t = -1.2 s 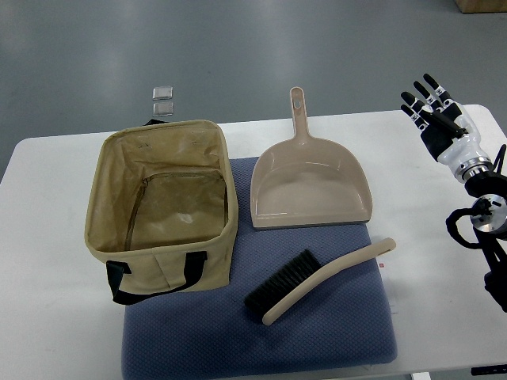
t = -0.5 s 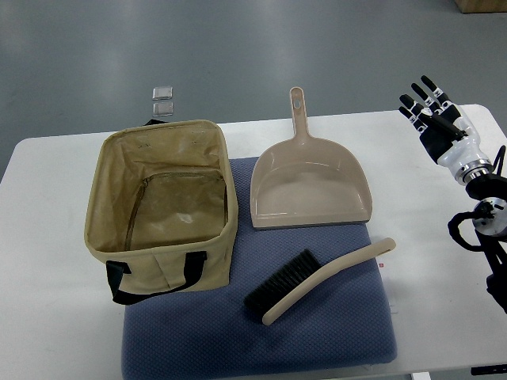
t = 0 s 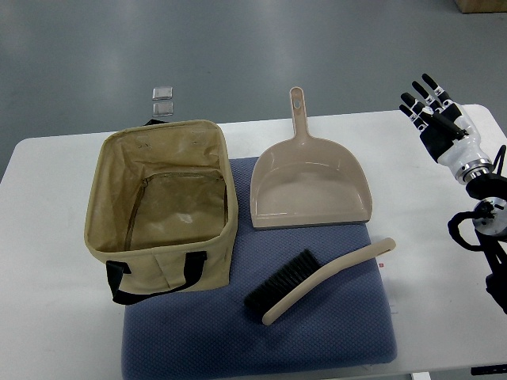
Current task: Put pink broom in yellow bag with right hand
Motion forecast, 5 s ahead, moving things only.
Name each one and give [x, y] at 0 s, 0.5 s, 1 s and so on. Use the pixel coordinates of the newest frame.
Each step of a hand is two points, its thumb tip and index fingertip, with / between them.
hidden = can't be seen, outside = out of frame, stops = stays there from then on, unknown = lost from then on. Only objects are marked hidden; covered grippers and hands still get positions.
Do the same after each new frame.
pink hand broom with black bristles: [314, 281] [314, 281] [314, 281] [314, 281] [314, 281] [314, 281] [316, 282] [320, 269] [333, 200] [299, 101] [211, 110]
white and black five-fingered robot hand: [421, 115]/[401, 107] [410, 119]/[400, 108] [398, 123]/[398, 110] [389, 174]/[374, 146] [381, 255]/[335, 207] [361, 275]/[322, 245] [356, 275]/[329, 255] [355, 260]/[337, 249] [371, 183]/[354, 175] [344, 74]/[325, 67] [252, 74]/[233, 70]

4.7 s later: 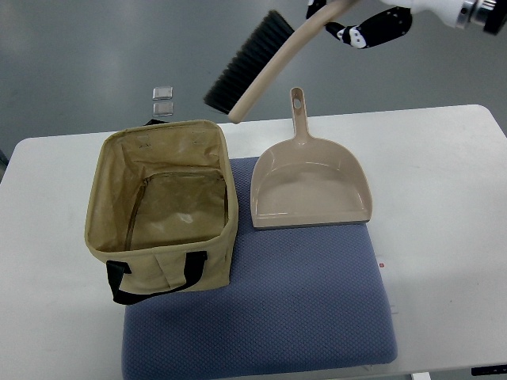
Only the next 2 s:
pink hand broom with black bristles: [277, 55] [165, 148] [186, 180] [187, 186] [187, 185]
white and black five-fingered robot hand: [326, 25]/[307, 17] [200, 108]/[181, 106] [204, 139]/[154, 113] [223, 116]/[167, 62] [311, 51]/[303, 10]

